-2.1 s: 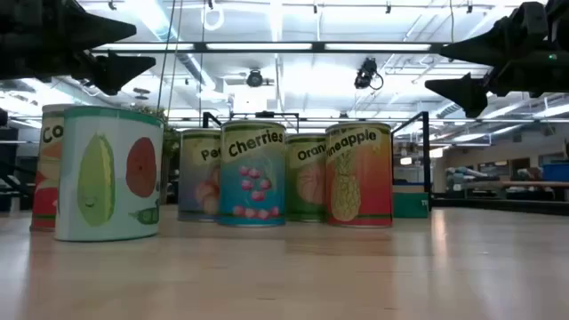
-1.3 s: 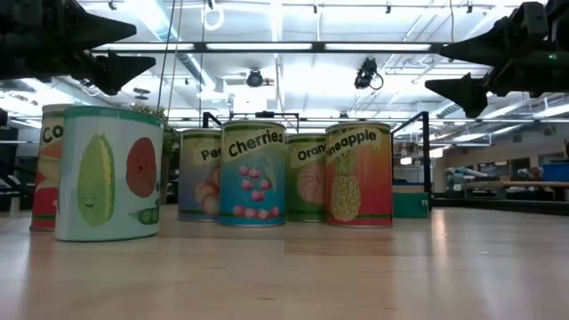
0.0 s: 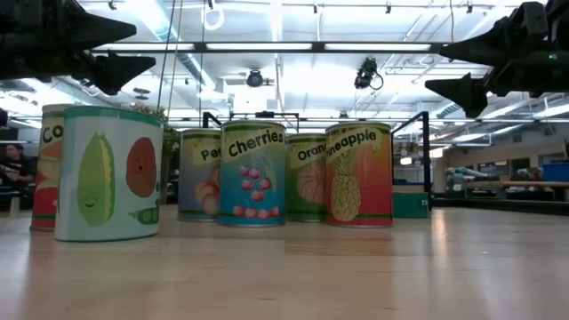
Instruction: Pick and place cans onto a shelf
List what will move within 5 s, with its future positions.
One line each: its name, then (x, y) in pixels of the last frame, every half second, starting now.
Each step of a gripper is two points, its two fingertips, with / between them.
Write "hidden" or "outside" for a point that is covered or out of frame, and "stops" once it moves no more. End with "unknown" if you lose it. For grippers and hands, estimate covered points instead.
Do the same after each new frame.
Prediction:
robot's left gripper: (155, 62)/(135, 32) (154, 52)/(131, 8) (154, 52)/(135, 8) (154, 67)/(148, 33) (155, 61)/(140, 25) (154, 72)/(149, 41) (153, 65)/(148, 36) (151, 54)/(147, 27) stops
robot's right gripper: (436, 55)/(423, 86) (437, 34)/(425, 66) (436, 22)/(426, 57) (406, 56)/(401, 83) (363, 85)/(363, 99) (341, 97)/(334, 108) (337, 108)/(333, 120) (346, 116)/(349, 126) (352, 128)/(353, 134) (348, 128)/(347, 134) (366, 108)/(359, 115)

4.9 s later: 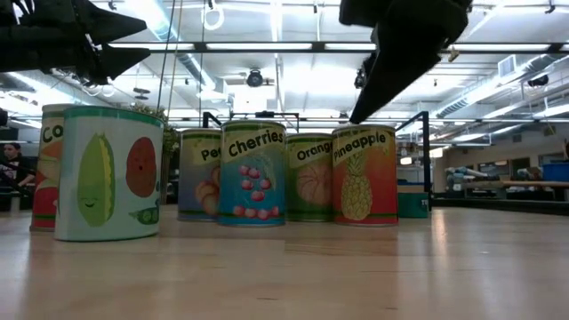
red pineapple can: (365, 175) (365, 175) (364, 175) (364, 160) (367, 111) (339, 115) (317, 138) hidden hidden hidden hidden
robot's right gripper: (359, 117)/(354, 124) (430, 140)/(414, 140) (379, 175)/(372, 175) (356, 167)/(352, 170) (355, 61)/(348, 71) (334, 117)/(334, 118) (289, 137)/(291, 139) (255, 140)/(256, 143) (242, 154)/(245, 156) (246, 158)/(248, 158) (254, 157)/(257, 155)

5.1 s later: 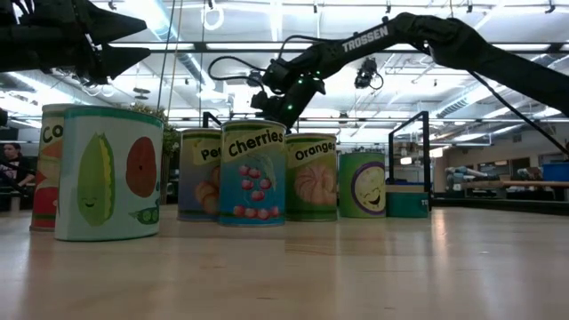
blue cherries can: (252, 173) (252, 173) (252, 173) (252, 173) (252, 173) (252, 173) (252, 173) (252, 173) (252, 173) (250, 156) (236, 69)
robot's right gripper: (252, 156)/(256, 154) (257, 156)/(262, 153) (271, 153)/(276, 155) (215, 111)/(213, 125) (167, 83)/(168, 100) (211, 92)/(208, 104) (251, 79)/(246, 95) (276, 117)/(266, 127) (269, 134)/(262, 139) (255, 153)/(252, 156) (246, 53)/(241, 75)

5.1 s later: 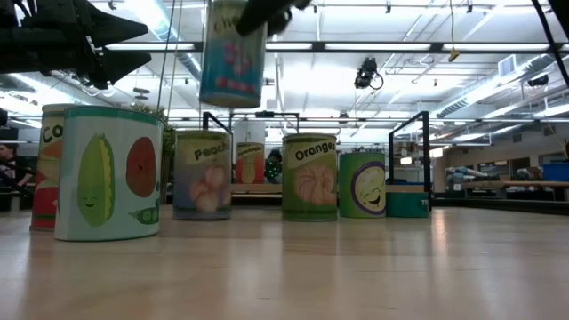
blue cherries can: (234, 52) (244, 96) (251, 126) (244, 134) (241, 157) stops
robot's right gripper: (239, 35)/(236, 53) (243, 85)/(247, 88) (248, 112)/(254, 115) (238, 137)/(245, 137) (236, 144)/(244, 144) (243, 139)/(252, 137) (278, 136)/(282, 140) (261, 115)/(261, 127) (335, 121)/(323, 126) (341, 158)/(323, 155) (317, 166)/(303, 165)

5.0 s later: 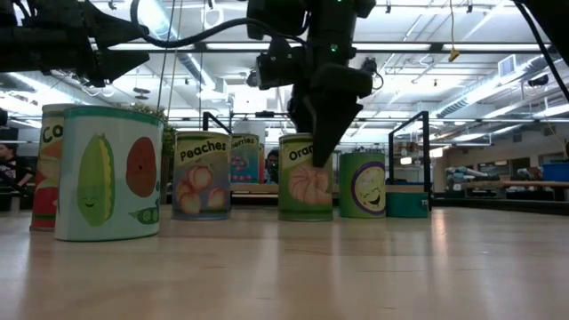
green oranges can: (306, 177) (302, 163) (298, 149) (300, 129) (304, 139) (302, 143) (305, 151) (307, 158) (298, 161) (287, 161) (276, 162)
robot's right gripper: (317, 166)/(303, 165) (300, 160)/(289, 164) (292, 140)/(285, 144) (293, 113)/(287, 116) (295, 128)/(294, 129) (298, 139)/(298, 141) (294, 143)/(295, 144) (313, 119)/(315, 121) (320, 159)/(325, 152) (314, 159)/(318, 148) (296, 153)/(304, 144)

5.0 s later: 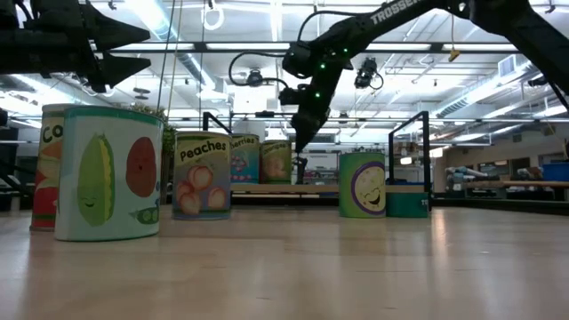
robot's right gripper: (296, 153)/(304, 144) (302, 138)/(309, 139) (336, 129)/(330, 130) (340, 92)/(335, 99) (338, 123)/(328, 127) (278, 99)/(274, 111) (222, 93)/(218, 104) (206, 110)/(200, 116) (239, 169)/(231, 168) (194, 143)/(186, 150) (198, 165)/(194, 164)

